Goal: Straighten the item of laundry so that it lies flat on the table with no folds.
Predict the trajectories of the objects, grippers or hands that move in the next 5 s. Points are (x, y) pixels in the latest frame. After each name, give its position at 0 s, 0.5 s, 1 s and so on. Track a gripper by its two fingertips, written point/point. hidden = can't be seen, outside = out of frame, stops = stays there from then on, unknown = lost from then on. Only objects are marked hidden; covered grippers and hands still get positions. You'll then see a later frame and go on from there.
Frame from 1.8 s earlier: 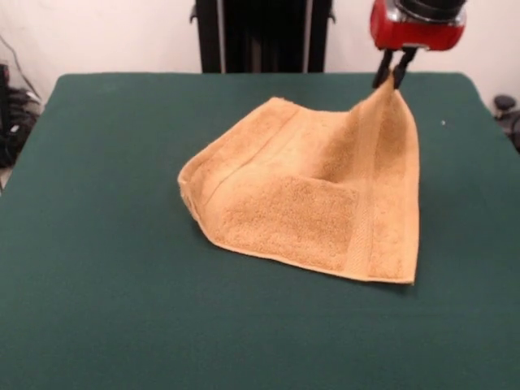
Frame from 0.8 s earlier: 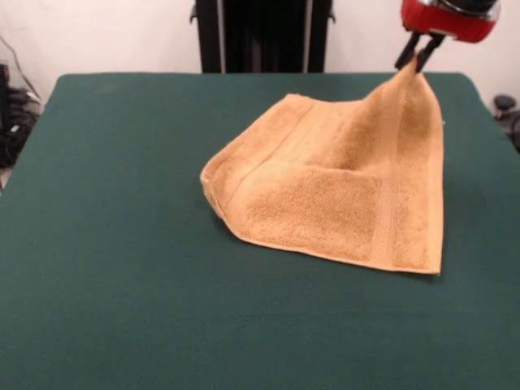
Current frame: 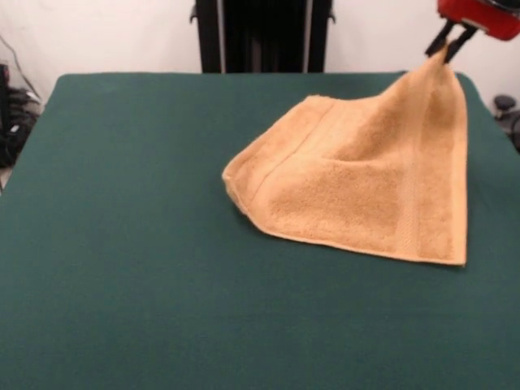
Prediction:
orange towel: (364, 172) (388, 164) (388, 163) (384, 163) (381, 161) (379, 160) (380, 161) (379, 163) (379, 164) (376, 165) (372, 169)
gripper: (438, 59)/(438, 59) (457, 51)/(457, 51) (448, 51)/(448, 51) (429, 56)/(429, 56) (410, 56)/(410, 56) (404, 56)/(404, 56) (405, 57)/(405, 57) (411, 62)/(407, 54) (417, 72)/(402, 46) (420, 66)/(405, 40) (460, 19)/outside

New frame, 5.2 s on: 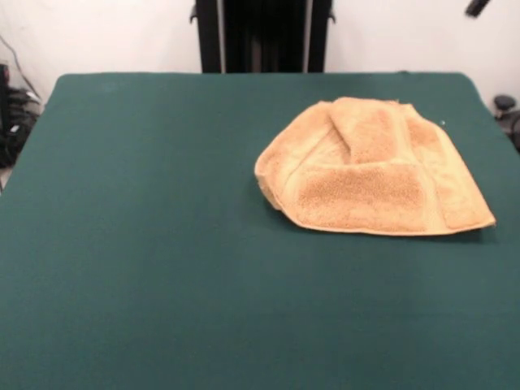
gripper: (466, 7)/outside outside outside outside outside (421, 8)/outside (390, 40)/(358, 23) (368, 67)/(337, 52) (361, 74)/(349, 69) (353, 82)/(353, 82) (334, 92)/(334, 92)

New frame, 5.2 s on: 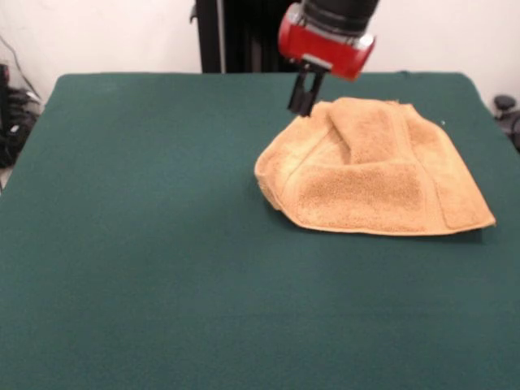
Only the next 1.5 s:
orange towel: (371, 172) (371, 172) (371, 172) (363, 163)
gripper: (304, 109)/(304, 109) (295, 148)/(295, 148) (316, 177)/(316, 177) (299, 159)/(299, 159)

